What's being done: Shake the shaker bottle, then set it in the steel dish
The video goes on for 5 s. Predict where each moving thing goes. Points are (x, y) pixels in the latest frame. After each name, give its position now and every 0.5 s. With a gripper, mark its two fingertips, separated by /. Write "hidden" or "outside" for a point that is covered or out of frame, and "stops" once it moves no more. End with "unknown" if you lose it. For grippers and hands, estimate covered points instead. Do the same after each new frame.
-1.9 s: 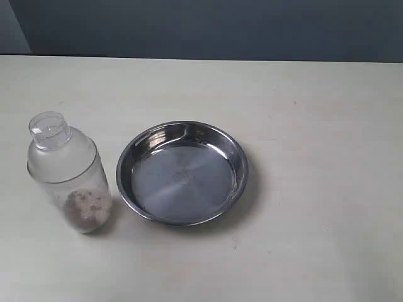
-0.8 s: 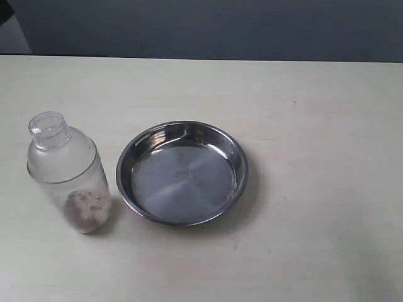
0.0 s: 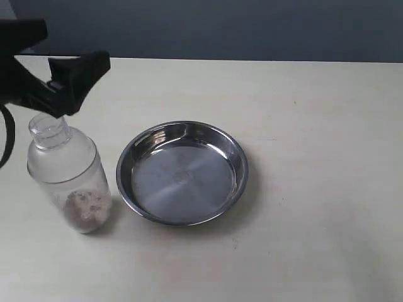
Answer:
clear shaker bottle: (69, 172) (69, 172) (69, 172) (70, 169) (70, 166) (69, 165) (54, 94) (121, 43) (166, 38) (184, 86) (183, 62)
robot's left gripper: (42, 23)/(101, 50) (31, 106)/(86, 122) (45, 139)/(95, 152) (54, 153)/(103, 164) (56, 158)/(100, 166) (61, 159)/(103, 169) (55, 128)/(98, 139) (123, 33)/(162, 45) (166, 89)/(206, 108) (181, 57)/(224, 73) (174, 87)/(215, 105)

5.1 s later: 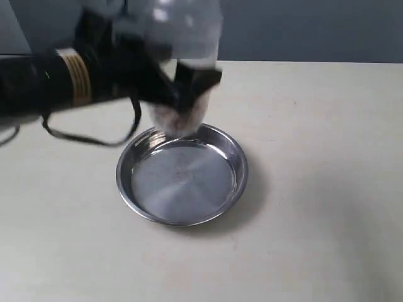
clear shaker bottle: (183, 53) (177, 59) (208, 107) (181, 117) (177, 25) (172, 95) (172, 77) (175, 62) (179, 50) (178, 53) (198, 94)
robot's left gripper: (173, 33)/(220, 52) (170, 69)/(214, 87) (187, 100)/(226, 130) (168, 115)/(208, 135) (161, 83)/(203, 100) (161, 80)/(203, 99) (170, 59)/(214, 76) (168, 84)/(210, 101) (164, 84)/(206, 103) (171, 56)/(217, 73) (187, 96)/(228, 111)

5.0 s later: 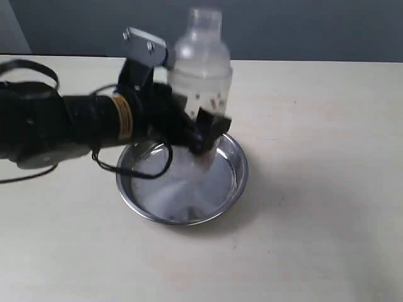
clear shaker bottle: (198, 94) (207, 68) (163, 68) (172, 79) (182, 86) (197, 69) (203, 46) (193, 98) (192, 64) (190, 62) (182, 95)
robot's left gripper: (187, 96)/(228, 111) (201, 70)/(248, 87) (160, 72)/(202, 75) (151, 52)/(194, 58) (173, 59)/(217, 74) (194, 20)/(242, 36) (199, 45)/(245, 65) (190, 31)/(237, 57) (185, 65)/(229, 88) (176, 101)/(217, 119) (170, 110)/(211, 125)

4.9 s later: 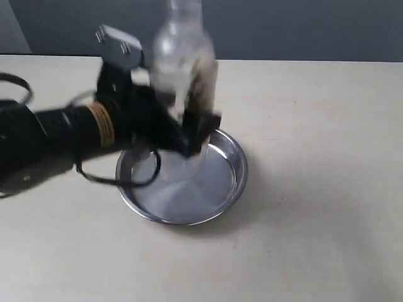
clear shaker bottle: (183, 92) (172, 115) (177, 88) (181, 62) (186, 37) (194, 17) (203, 37) (210, 84) (210, 108) (207, 124) (197, 128)
robot's left gripper: (173, 97)/(215, 112) (161, 109)/(202, 124) (168, 90)/(211, 104) (176, 31)/(224, 48) (182, 72)/(226, 90) (179, 77)/(222, 92) (182, 91)/(223, 107) (206, 89)/(244, 110) (199, 100)/(235, 117) (196, 113)/(231, 130) (188, 117)/(218, 136)

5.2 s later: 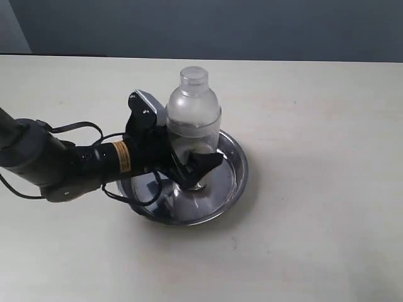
robot's left gripper: (188, 121)/(218, 147) (186, 106)/(217, 137) (152, 21)/(191, 53) (59, 5)/(60, 5) (22, 120)/(23, 121) (1, 169)/(1, 169) outside outside outside stops

